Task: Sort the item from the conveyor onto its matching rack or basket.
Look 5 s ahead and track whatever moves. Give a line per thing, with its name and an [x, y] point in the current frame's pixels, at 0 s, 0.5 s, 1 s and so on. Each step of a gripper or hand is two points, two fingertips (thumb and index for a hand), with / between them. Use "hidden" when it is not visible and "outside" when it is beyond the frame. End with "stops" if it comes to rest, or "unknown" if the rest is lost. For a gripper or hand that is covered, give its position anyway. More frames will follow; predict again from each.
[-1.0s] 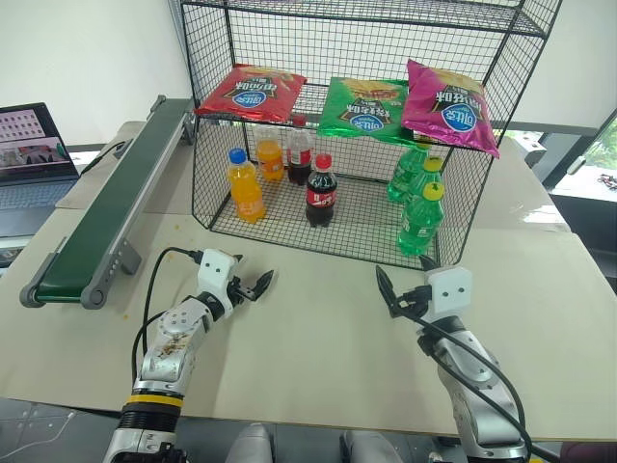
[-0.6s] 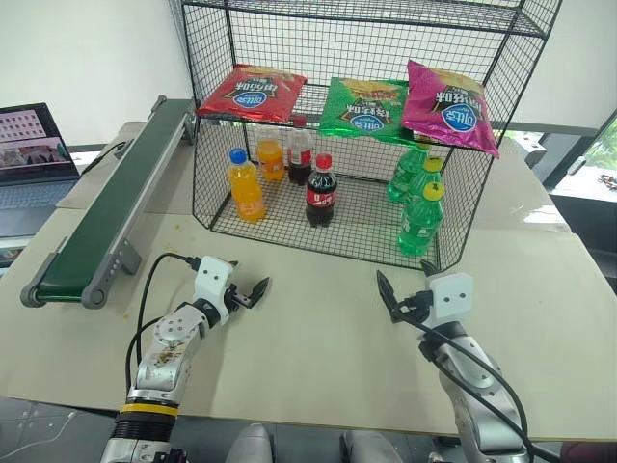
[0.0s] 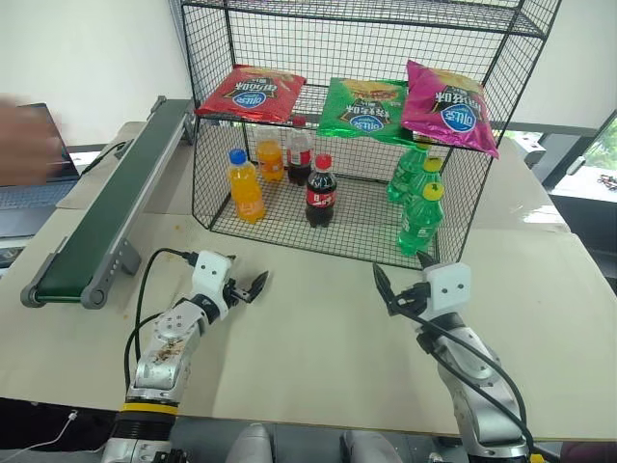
green chip bag: [365, 110] [374, 104] [69, 34] [162, 115] [148, 139] [124, 165] [115, 190] [93, 224] [72, 262] [56, 280] [111, 201]
red chip bag: [253, 94] [253, 94] [253, 94] [253, 94] [250, 95] [240, 95] [249, 95] [247, 95] [246, 95] [248, 95] [257, 93]
left gripper: [236, 257]/[269, 271] [235, 253]/[267, 267] [235, 253]/[267, 267] [227, 254]/[259, 267] [207, 258]/[242, 271] [135, 249]/[142, 246] [46, 294]/[67, 325] [37, 287]/[60, 317] [32, 288]/[52, 315] [32, 282]/[37, 291] [83, 164]/[88, 172]
right gripper: [373, 262]/[417, 251] [371, 258]/[416, 247] [370, 259]/[415, 248] [365, 258]/[409, 247] [361, 258]/[402, 243] [316, 258]/[344, 218] [279, 284]/[285, 224] [279, 282]/[285, 222] [278, 277]/[283, 216] [278, 264]/[288, 204] [302, 220]/[332, 175]
human hand: [58, 140]/[64, 159] [374, 120]/[379, 131] [50, 3]/[44, 14] [152, 122]/[161, 134] outside outside outside outside outside outside outside

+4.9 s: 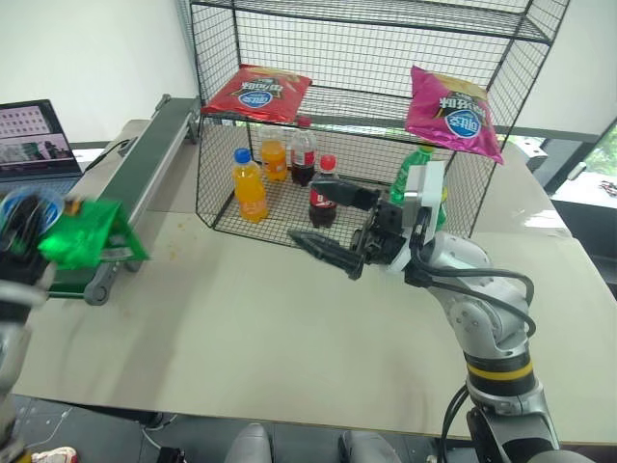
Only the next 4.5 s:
green chip bag: [69, 230] [278, 85] [376, 34] [374, 116] [358, 106] [345, 92] [342, 105] [350, 108] [351, 110] [340, 111]
red chip bag: [258, 94] [253, 93] [251, 95] [257, 91] [255, 88] [247, 73] [250, 80] [253, 88] [250, 90] [248, 90]
left gripper: [35, 196]/[40, 203] [275, 39]/[280, 48] [362, 0]/[366, 5] [354, 101]/[357, 109] [342, 87]/[345, 95] [343, 65]/[345, 74] [346, 91]/[348, 99] [357, 73]/[352, 106] [371, 107]/[346, 151] [290, 140]/[318, 167]
right gripper: [287, 232]/[310, 183] [362, 170]/[418, 143] [391, 164]/[457, 145] [386, 157]/[453, 136] [381, 164]/[444, 143] [378, 166]/[441, 146] [378, 166]/[441, 147] [378, 166]/[441, 147] [366, 173]/[424, 152] [351, 181]/[404, 158]

